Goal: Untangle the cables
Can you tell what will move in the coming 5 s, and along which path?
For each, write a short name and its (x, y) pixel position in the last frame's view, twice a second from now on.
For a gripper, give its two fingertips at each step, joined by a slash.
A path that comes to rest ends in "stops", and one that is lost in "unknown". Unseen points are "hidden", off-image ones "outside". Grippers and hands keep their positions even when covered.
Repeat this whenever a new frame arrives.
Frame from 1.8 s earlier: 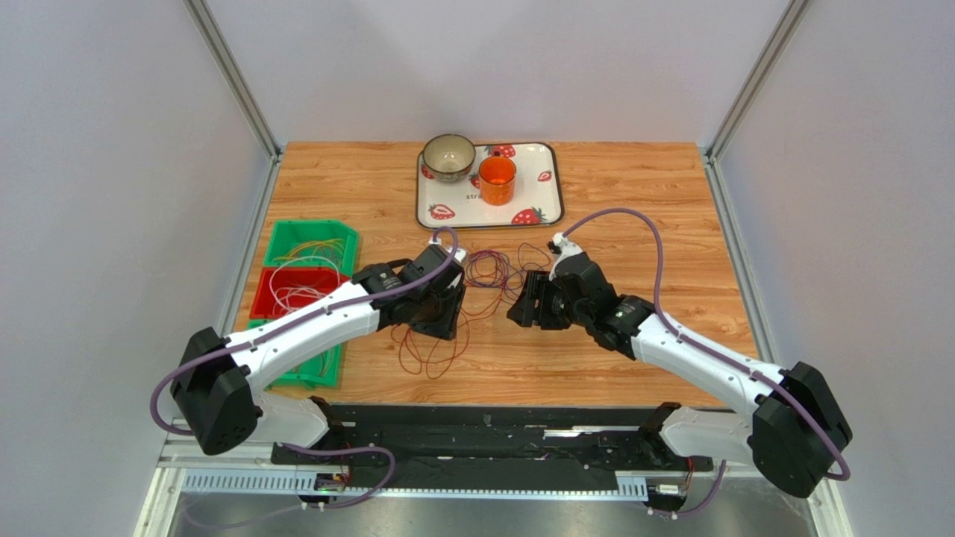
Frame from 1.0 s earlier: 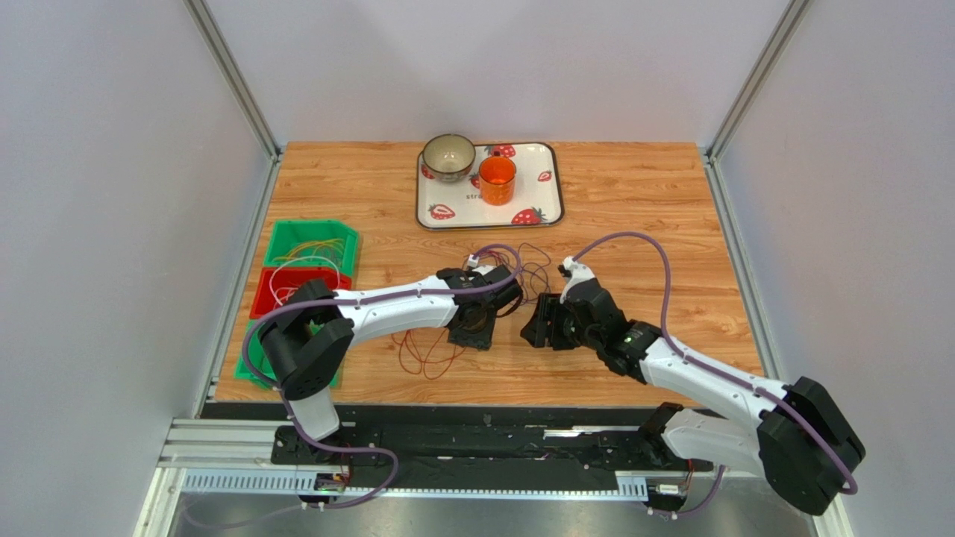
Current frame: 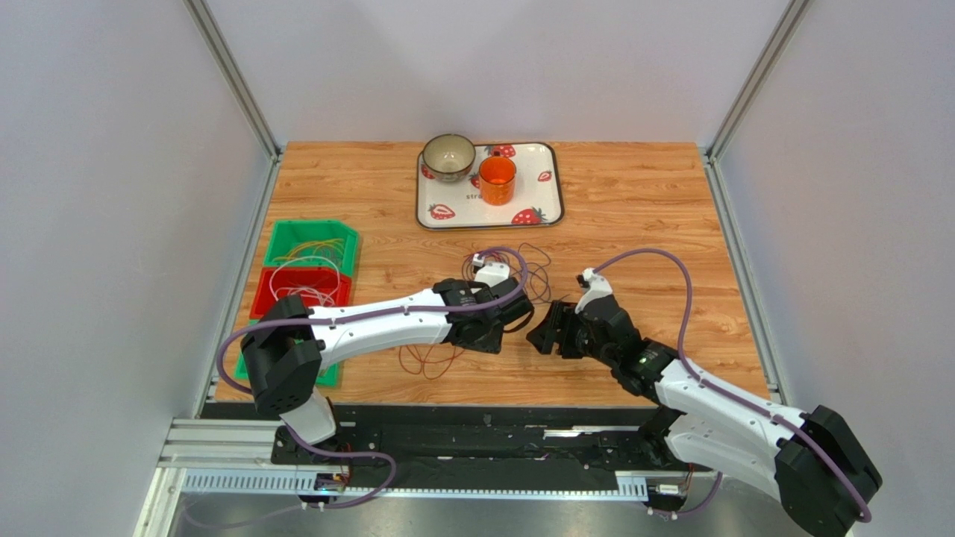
orange cable: (428, 351) (428, 351) (428, 351) (428, 351) (428, 351) (431, 352) (438, 353) (407, 343) (311, 342) (303, 344) (300, 355)
robot's left gripper: (475, 341)/(491, 344) (483, 345)/(498, 349) (487, 338)/(510, 344) (472, 345)/(498, 351) (459, 338)/(487, 339) (453, 343)/(478, 342) (468, 340)/(468, 340) (434, 306)/(434, 306) (336, 283)/(336, 283) (299, 287)/(299, 287) (267, 323)/(267, 323)

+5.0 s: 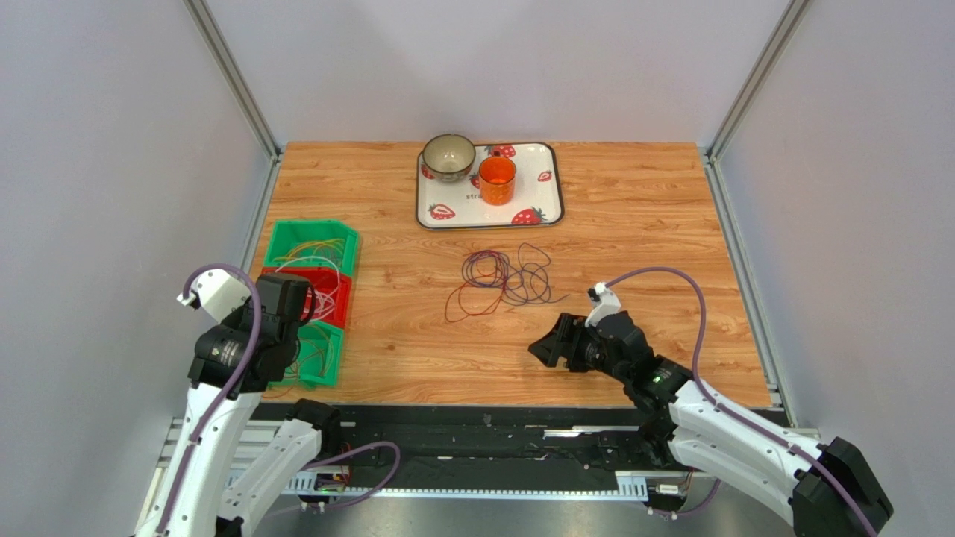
robot's left gripper: (267, 325)/(267, 325) (281, 323)/(281, 323) (270, 284)/(270, 284) (281, 322)/(284, 318) (276, 313)/(298, 285) (313, 307)/(339, 288) (348, 297)/(379, 290) (409, 287)/(440, 288) (453, 300)/(480, 305) (462, 279)/(489, 283) (452, 286)/(475, 288)
robot's right gripper: (530, 348)/(555, 350) (529, 350)/(555, 352) (528, 351)/(554, 352) (527, 351)/(552, 352) (523, 345)/(549, 345) (510, 295)/(538, 296) (523, 310)/(555, 311) (532, 313)/(565, 314) stops

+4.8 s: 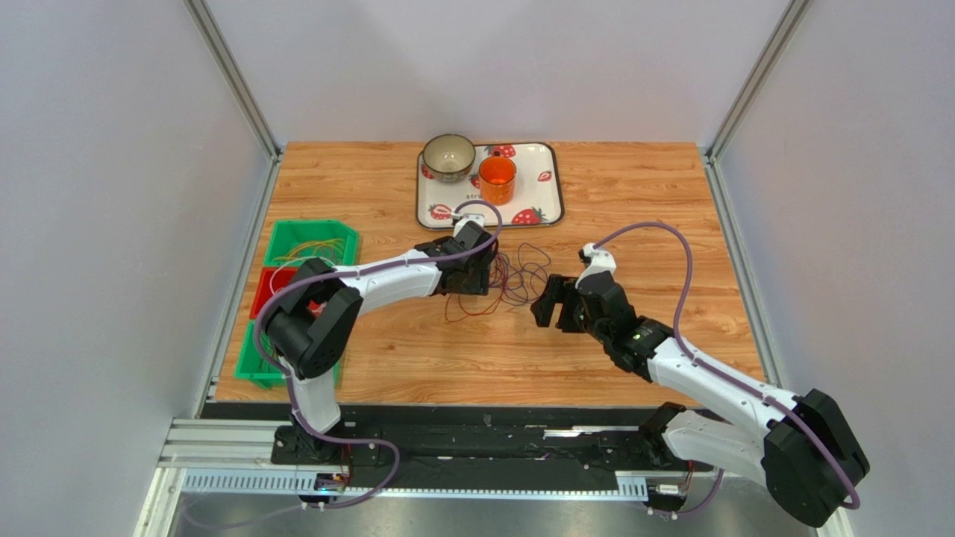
red cable: (477, 285) (477, 285) (475, 286) (442, 278) (360, 267) (269, 256) (225, 260) (234, 275) (265, 312) (288, 343) (295, 349)
robot's left gripper: (456, 284)/(481, 286) (457, 287)/(468, 288) (451, 294)/(451, 294) (421, 259)/(421, 259) (328, 245)/(328, 245) (216, 252)/(216, 252) (200, 269)/(200, 269) (200, 291)/(200, 291) (234, 296)/(234, 296) (237, 293)/(237, 293) (239, 324)/(239, 324)
robot's right gripper: (533, 307)/(565, 309) (532, 307)/(564, 308) (532, 307)/(563, 309) (531, 309)/(563, 311) (532, 312)/(564, 313) (532, 312)/(564, 314) (531, 312)/(563, 314) (531, 313)/(563, 314) (530, 313)/(562, 314) (533, 318)/(564, 319) (534, 326)/(565, 327)

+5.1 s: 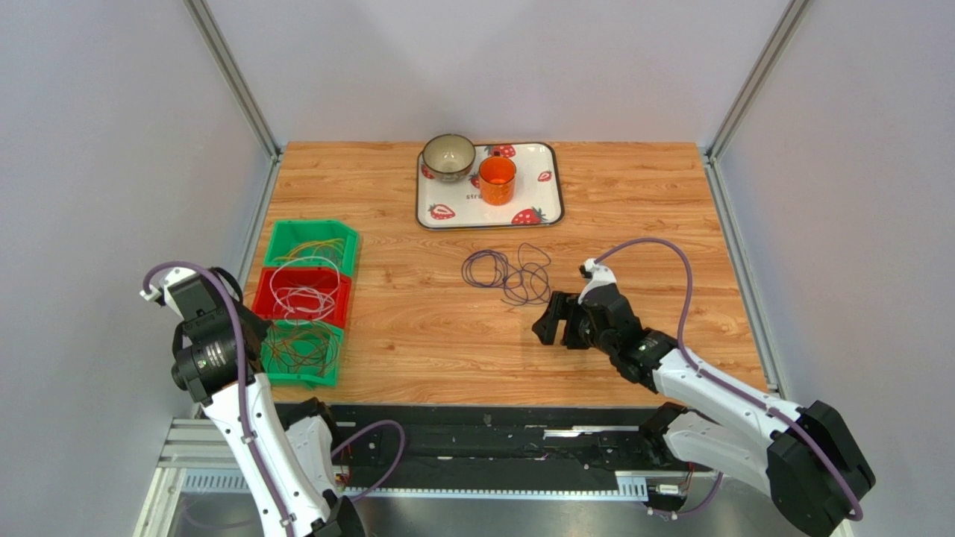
dark purple cable: (507, 274) (507, 274) (507, 274) (507, 274) (507, 275) (507, 275) (498, 269) (493, 267) (471, 268) (412, 259) (331, 233)
robot's left gripper: (250, 331)/(250, 331) (268, 351)/(268, 351) (280, 366)/(284, 341) (267, 359)/(279, 315) (269, 354)/(293, 313) (275, 350)/(304, 313) (279, 352)/(312, 320) (281, 348)/(316, 319) (281, 347)/(316, 318) (279, 347)/(315, 319) (263, 327)/(300, 296)
robot's right gripper: (534, 327)/(564, 328) (534, 330)/(564, 332) (536, 332)/(567, 334) (536, 304)/(569, 307) (516, 299)/(551, 303) (503, 279)/(536, 283) (495, 260)/(520, 262) (504, 262)/(504, 262) (471, 257)/(471, 257) (413, 245)/(413, 245) (332, 218)/(332, 218)

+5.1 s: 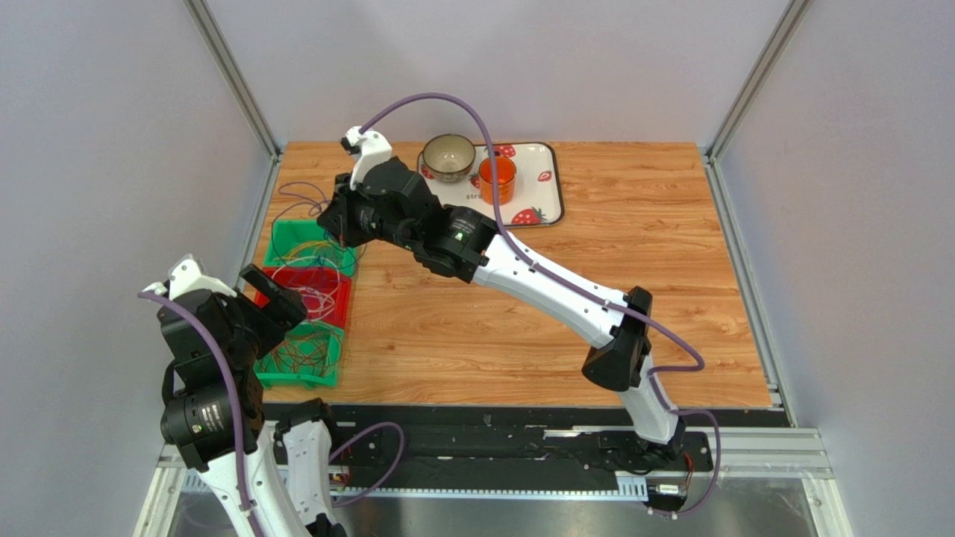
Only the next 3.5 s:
dark purple cable: (318, 228) (314, 272) (286, 239) (268, 228) (300, 279) (304, 294) stops
robot's right gripper: (324, 217)/(324, 217) (304, 246)/(304, 245) (270, 203)/(270, 203) (273, 214)/(273, 214) (302, 270)/(302, 270) (304, 295)/(305, 295) (305, 313)/(328, 305) (334, 289)/(362, 275)

